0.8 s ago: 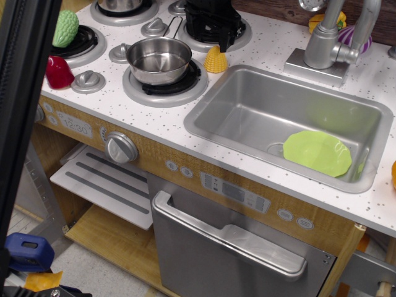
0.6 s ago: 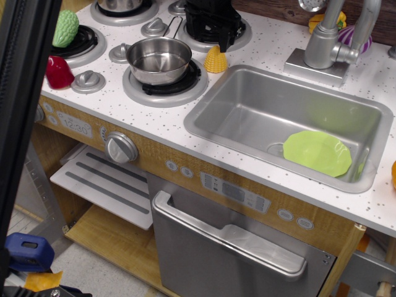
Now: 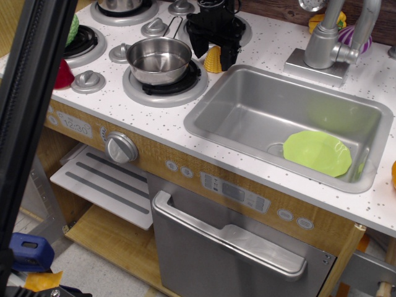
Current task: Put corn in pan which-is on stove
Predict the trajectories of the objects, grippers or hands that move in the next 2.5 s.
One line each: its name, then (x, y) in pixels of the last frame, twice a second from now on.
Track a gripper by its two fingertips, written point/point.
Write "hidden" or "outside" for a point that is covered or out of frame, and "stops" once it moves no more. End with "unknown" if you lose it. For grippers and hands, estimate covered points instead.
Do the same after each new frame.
yellow toy corn: (215, 60) (212, 56) (200, 38) (187, 20) (174, 13) (158, 23)
black robot gripper: (199, 58)/(225, 70) (199, 59)/(219, 68) (188, 40)/(207, 50) (176, 21)/(196, 31) (162, 14)/(182, 25) (146, 25)/(166, 36)

